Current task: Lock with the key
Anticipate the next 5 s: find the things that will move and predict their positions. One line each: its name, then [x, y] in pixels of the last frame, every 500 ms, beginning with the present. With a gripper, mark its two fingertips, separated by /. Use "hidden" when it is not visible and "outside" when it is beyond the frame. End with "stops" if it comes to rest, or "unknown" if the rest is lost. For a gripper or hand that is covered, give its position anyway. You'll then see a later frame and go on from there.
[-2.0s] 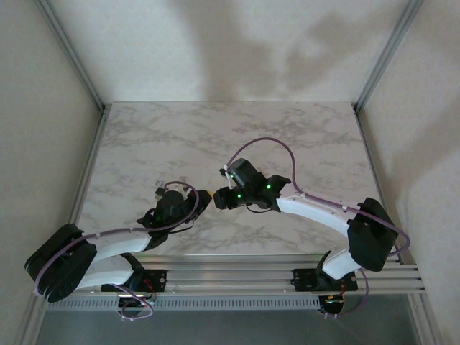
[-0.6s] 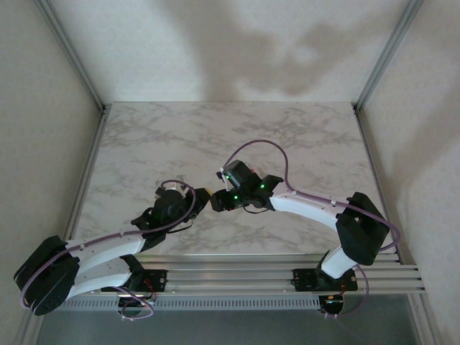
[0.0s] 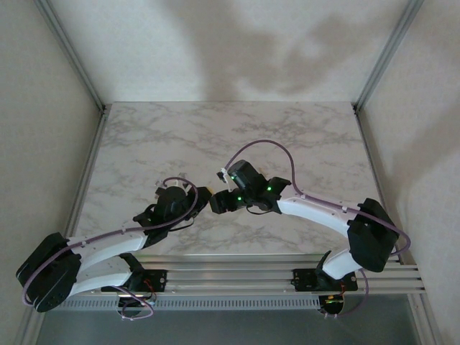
brass padlock: [212, 199] [213, 199] [214, 198] [214, 198] [212, 198] [209, 206] [208, 210] [207, 213] [206, 216] stops
small silver key: hidden hidden hidden hidden [217, 210] [216, 218] [216, 222] [215, 224] [213, 227] stops
robot's left gripper: [211, 191]/[211, 191] [210, 191]/[211, 191] [211, 191]/[212, 190] [211, 191]/[211, 191] [202, 191]/[206, 186] [191, 194]/[200, 187] [195, 203]/[202, 200] [192, 208]/[200, 205] [194, 204]/[202, 200] [199, 205]/[204, 202] [200, 208]/[203, 205]
robot's right gripper: [212, 205]/[223, 201] [213, 206]/[221, 203] [214, 205]/[219, 203] [216, 204]/[217, 204] [214, 202]/[215, 202] [213, 211]/[213, 210] [211, 216]/[211, 216] [210, 218]/[211, 217] [208, 222]/[208, 221] stops

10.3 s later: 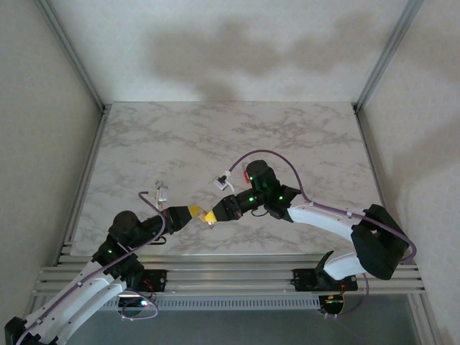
brass padlock: [202, 214] [201, 212] [201, 210] [201, 210] [199, 207] [196, 203] [200, 207] [204, 212] [207, 206] [210, 198] [213, 191]
small silver key: [211, 226] [210, 223] [210, 220] [210, 219] [208, 217] [206, 212] [209, 217] [213, 222] [216, 215] [218, 205] [221, 198]
robot's left gripper: [197, 207]/[197, 207] [197, 207]/[197, 207] [196, 204]/[196, 204] [196, 204]/[196, 204] [195, 202]/[195, 202] [192, 198]/[192, 198] [194, 201]/[194, 201] [199, 207]/[199, 207] [201, 204]/[201, 204] [203, 190]/[203, 190] [207, 186]/[207, 186]
robot's right gripper: [207, 219]/[207, 219] [206, 218]/[206, 218] [205, 213]/[205, 213] [205, 213]/[205, 213] [203, 209]/[203, 209] [199, 205]/[200, 205] [202, 207]/[203, 207] [205, 199]/[210, 197] [226, 190]/[243, 184] [241, 194]/[259, 191] [243, 193]/[256, 190]

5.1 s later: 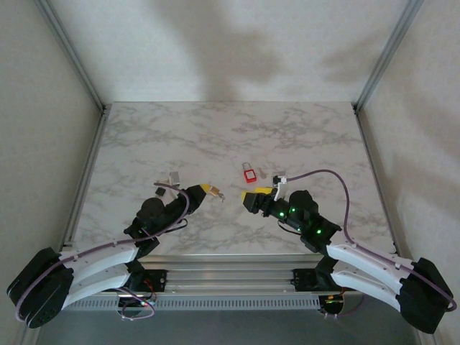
brass padlock: [213, 190] [215, 190] [221, 193] stops
small silver key: [221, 197] [224, 196] [228, 199] stops
robot's left gripper: [207, 186]/[207, 185] [209, 185]/[209, 185] [216, 189]/[216, 189] stops
robot's right gripper: [243, 193]/[254, 190] [231, 201]/[237, 199] [230, 200]/[234, 198] [229, 201]/[232, 200] stops

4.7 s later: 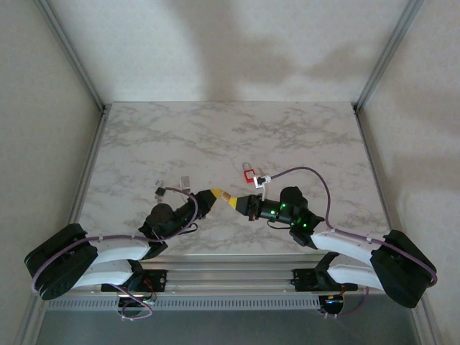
brass padlock: [224, 196] [221, 197] [216, 195] [211, 194] [206, 192] [215, 188] [222, 186] [224, 183] [225, 180] [225, 177] [225, 176]
small silver key: [231, 201] [229, 201] [229, 200] [229, 199] [229, 198] [242, 190] [248, 186] [248, 187] stops
robot's left gripper: [219, 191]/[219, 191] [216, 192]/[216, 192] [212, 191]/[212, 191] [205, 188]/[205, 188] [200, 189]/[200, 189] [208, 184]/[208, 183] [220, 181]/[221, 181] [223, 174]/[223, 174] stops
robot's right gripper: [230, 201]/[230, 201] [229, 202]/[229, 201] [228, 201]/[228, 201] [228, 202]/[228, 202] [231, 200]/[231, 200] [244, 192]/[244, 192] [251, 188]/[251, 188] [249, 190]/[250, 190] stops

